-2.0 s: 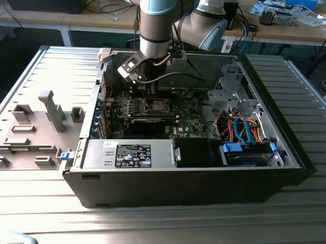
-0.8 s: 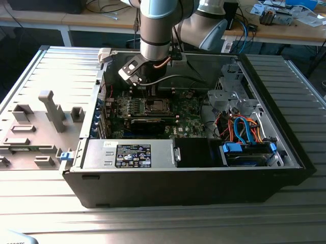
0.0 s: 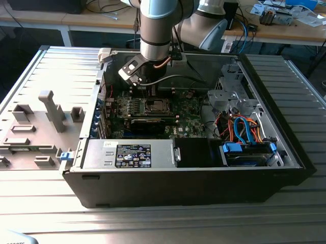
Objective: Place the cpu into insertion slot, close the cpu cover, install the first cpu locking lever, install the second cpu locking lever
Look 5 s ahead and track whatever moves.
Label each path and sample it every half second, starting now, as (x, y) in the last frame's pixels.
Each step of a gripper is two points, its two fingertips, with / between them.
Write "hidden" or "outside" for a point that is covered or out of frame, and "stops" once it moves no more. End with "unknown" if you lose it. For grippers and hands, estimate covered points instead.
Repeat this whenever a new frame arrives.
metal CPU socket cover: (148, 104) (151, 104) (153, 105) (155, 105) stops
gripper: (150, 104)/(150, 103) (150, 104)/(150, 104) (151, 102)/(151, 102) (155, 101)/(155, 101) (157, 99)/(157, 99) (158, 94)/(158, 94) stops

